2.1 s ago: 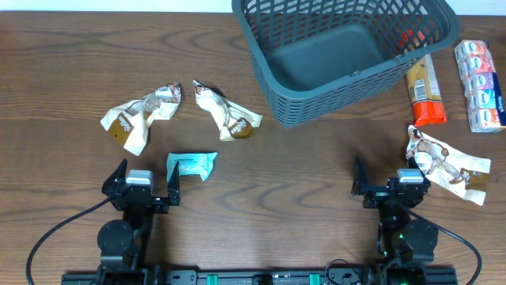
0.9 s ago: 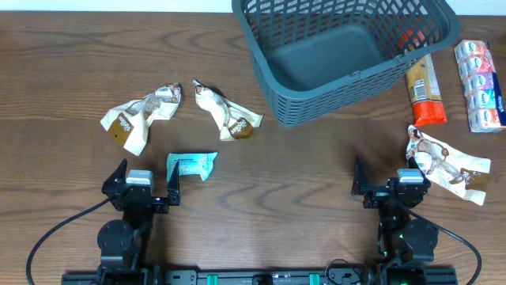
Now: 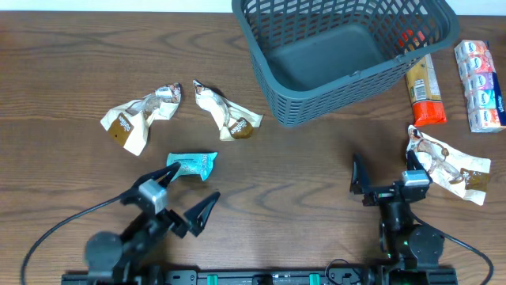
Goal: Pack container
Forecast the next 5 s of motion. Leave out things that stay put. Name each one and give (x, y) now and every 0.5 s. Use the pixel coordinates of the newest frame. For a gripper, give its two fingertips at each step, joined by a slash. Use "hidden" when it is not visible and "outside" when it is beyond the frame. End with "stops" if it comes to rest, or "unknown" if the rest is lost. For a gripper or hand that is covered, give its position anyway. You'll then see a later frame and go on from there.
robot's left gripper: (181, 165)/(214, 193) (180, 173)/(213, 209) (187, 186)/(217, 229) (177, 161)/(212, 196) (208, 148)/(232, 198) (270, 177)/(302, 215) (278, 152)/(315, 189) (273, 148)/(311, 184) (273, 148)/(311, 184) (272, 149)/(309, 186) (268, 143)/(306, 178)
robot's right gripper: (360, 155)/(404, 151) (333, 187)/(370, 159) (334, 210)/(365, 157) (373, 80)/(397, 38) (378, 73)/(380, 35) (437, 30)/outside (457, 9)/outside (467, 2)/outside outside (460, 18)/outside (468, 2)/outside

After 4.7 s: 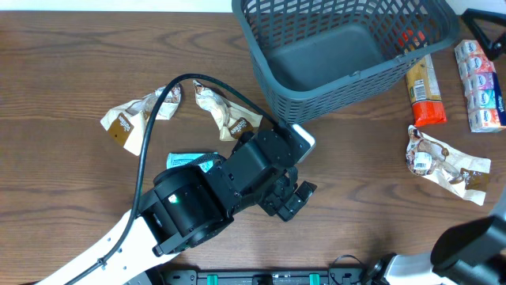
robot's left gripper: (272, 149)/(309, 186) (264, 133)/(305, 166) (262, 127)/(304, 160) (261, 128)/(303, 160) (260, 129)/(302, 161) (260, 128)/(301, 162) (267, 135)/(306, 171) (278, 146)/(314, 185) (300, 166)/(300, 167) (327, 150)/(327, 150) (334, 146)/(335, 147)
robot's right gripper: (467, 8)/outside outside outside outside outside (437, 26)/(489, 35) (419, 29)/(468, 31) outside outside outside (420, 2)/(420, 2)

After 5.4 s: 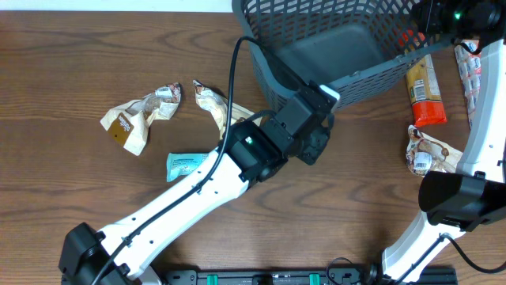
grey plastic basket: (343, 52) (343, 52) (342, 51) (342, 49) (346, 50) (349, 50) (352, 50) (355, 50) (358, 50) stops
robot's left gripper: (317, 128)/(318, 129) (317, 123)/(318, 124) (302, 110)/(302, 110) (288, 99)/(288, 99) (283, 96)/(284, 96) (281, 89)/(281, 89) (262, 78)/(263, 78) (263, 75)/(264, 75) (252, 71)/(275, 79) (249, 76)/(273, 84) (216, 73)/(247, 81)
robot's right gripper: (417, 9)/(417, 9) (409, 26)/(409, 26) (404, 36)/(404, 36) (403, 39)/(403, 39) (400, 47)/(400, 47) (389, 53)/(389, 53) (374, 55)/(374, 55) (373, 58)/(373, 58) (362, 55)/(381, 52) (334, 43)/(358, 36) outside

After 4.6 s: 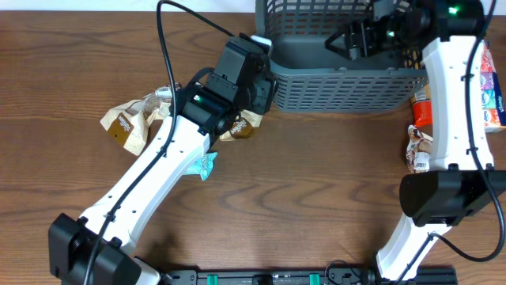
robot's left gripper: (247, 78)/(271, 86) (203, 73)/(239, 81) (153, 92)/(203, 100) (152, 94)/(202, 102) (149, 102)/(198, 111) (149, 103)/(198, 112) (152, 106)/(200, 117) stops
robot's right gripper: (327, 43)/(352, 34) outside (482, 6)/outside outside outside outside (490, 105)/outside (485, 112)/outside (476, 90)/outside (469, 84)/outside (463, 92)/(499, 95)

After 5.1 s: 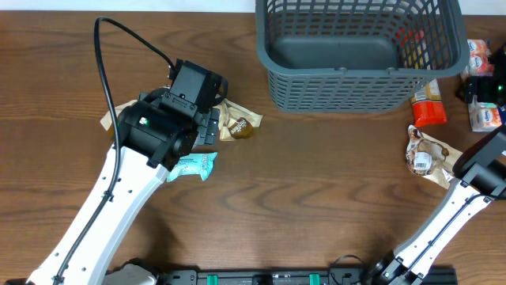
multicoloured tissue multipack: (482, 85) (479, 84) (494, 66) (504, 51) (456, 5) (438, 11) (423, 21) (414, 28) (392, 46) stops
robot's right gripper: (463, 93)/(499, 95) (476, 98)/(481, 99) (476, 93)/(480, 95) outside outside outside (415, 18)/(422, 18) (407, 22)/(422, 22) (398, 20)/(432, 21) outside outside

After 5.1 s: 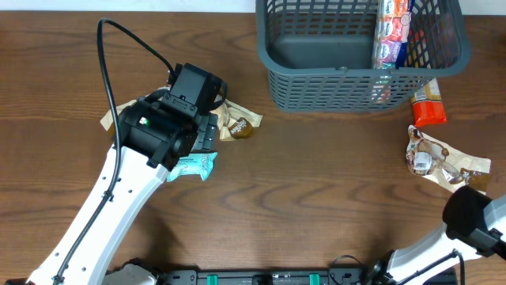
robot's right gripper: outside outside outside (483, 133)/(484, 171) (486, 135)/(491, 178) (462, 142)/(460, 181) (459, 143)/(447, 180) (453, 144)/(442, 179) (450, 151)/(437, 185) (444, 161)/(432, 193) (443, 163)/(431, 193)

